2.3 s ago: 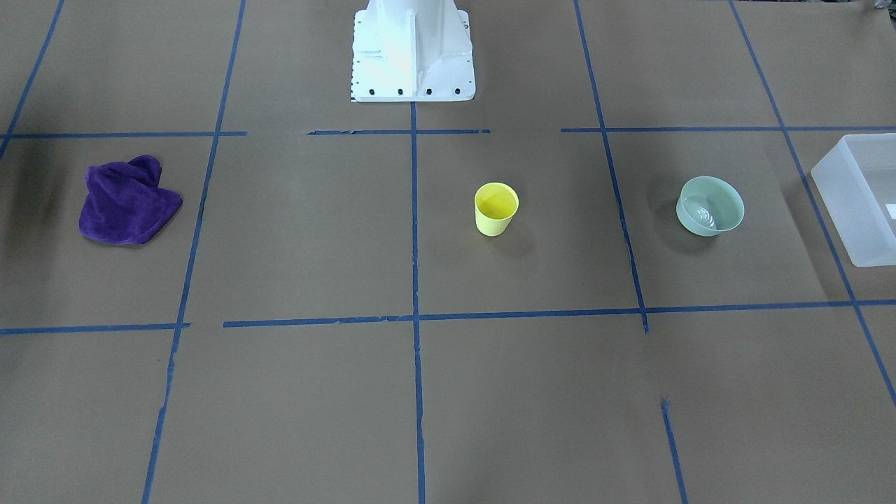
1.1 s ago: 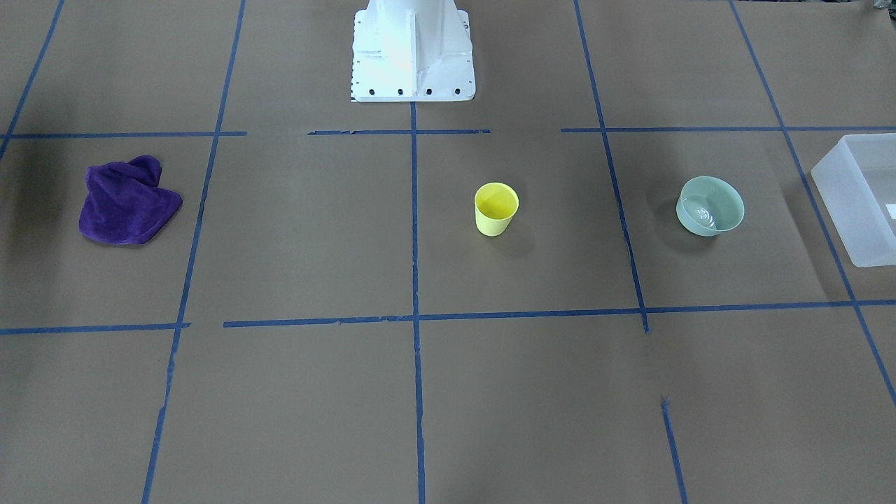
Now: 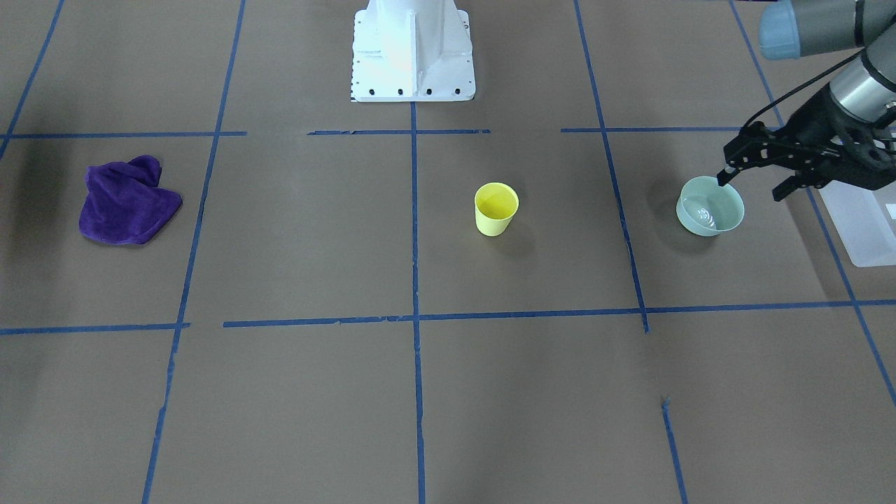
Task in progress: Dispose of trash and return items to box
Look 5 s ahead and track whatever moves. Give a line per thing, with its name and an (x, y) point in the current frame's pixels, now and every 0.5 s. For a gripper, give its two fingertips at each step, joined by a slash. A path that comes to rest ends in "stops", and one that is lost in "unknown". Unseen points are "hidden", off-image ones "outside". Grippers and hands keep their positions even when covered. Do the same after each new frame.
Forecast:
yellow cup: (496, 209) (496, 209) (496, 209) (496, 209) (493, 206) (491, 203) (494, 200) (631, 194) (768, 189) hidden hidden
robot's left gripper: (770, 198)/(719, 184) (652, 205)/(604, 201) (573, 208)/(526, 208) (552, 204)/(505, 205) (544, 202)/(500, 203) (533, 207)/(500, 207) (505, 203)/(504, 203) (574, 208)/(572, 208) (779, 197)/(776, 196) outside outside
robot's right gripper: outside outside outside outside outside outside outside outside outside (1, 240)/outside (16, 240)/outside

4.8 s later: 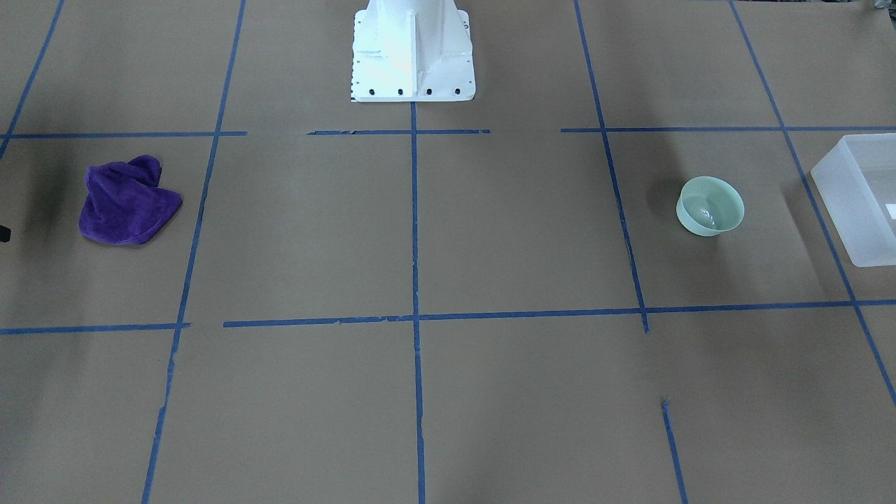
robot's left gripper: outside outside outside (895, 187)/(886, 184) outside/(894, 179) outside outside outside outside/(869, 172) (850, 197)/(802, 185) (814, 209)/(768, 200)
robot's right gripper: (11, 240)/outside (20, 240)/outside (26, 240)/outside (27, 241)/outside (30, 241)/outside (61, 234)/(17, 243) (98, 192)/(53, 198) (125, 184)/(82, 187) (120, 187)/(104, 188) (66, 180)/(64, 180) outside

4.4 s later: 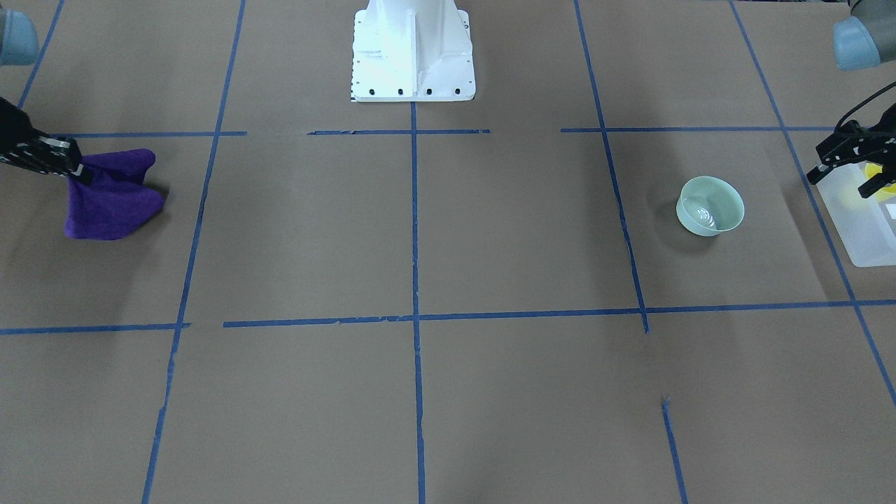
pale green bowl: (710, 206) (709, 206) (708, 206) (707, 206) (728, 206) (752, 206) (777, 206) hidden hidden hidden hidden
robot's left gripper: (860, 194)/(812, 181) (820, 209)/(773, 199) (779, 212)/(735, 202) (731, 213)/(709, 207) (720, 212)/(708, 209) (726, 210)/(725, 210) (796, 209)/(794, 209) outside outside outside outside
robot's right gripper: (93, 183)/(92, 183) outside outside outside outside outside outside outside outside outside outside

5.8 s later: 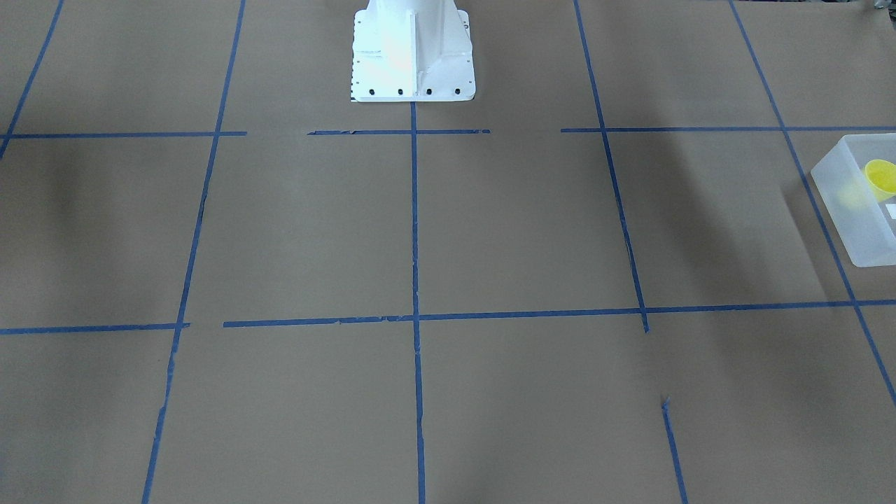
robot's left gripper: outside outside outside/(895, 165) outside/(894, 165) outside outside outside/(892, 158) outside/(856, 159) outside/(878, 163) outside outside

